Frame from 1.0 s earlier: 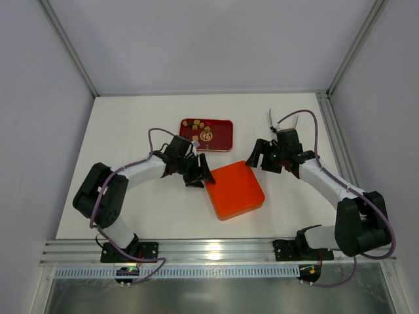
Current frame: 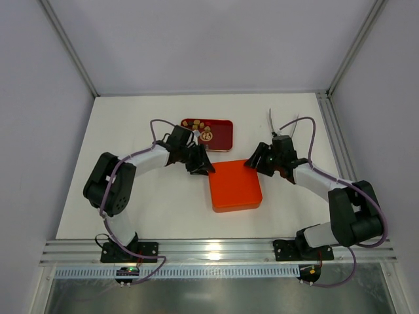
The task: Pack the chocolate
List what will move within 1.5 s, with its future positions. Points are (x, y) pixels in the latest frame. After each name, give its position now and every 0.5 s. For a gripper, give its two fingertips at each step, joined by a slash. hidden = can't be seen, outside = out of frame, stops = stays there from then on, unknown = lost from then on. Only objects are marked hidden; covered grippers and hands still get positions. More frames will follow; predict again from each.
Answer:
robot's left gripper: (209, 174)/(215, 171) (206, 174)/(214, 171) (193, 147)/(206, 145) (177, 148)/(191, 148)
robot's right gripper: (245, 165)/(255, 169) (244, 165)/(257, 171) (256, 133)/(275, 139) (272, 137)/(294, 141)

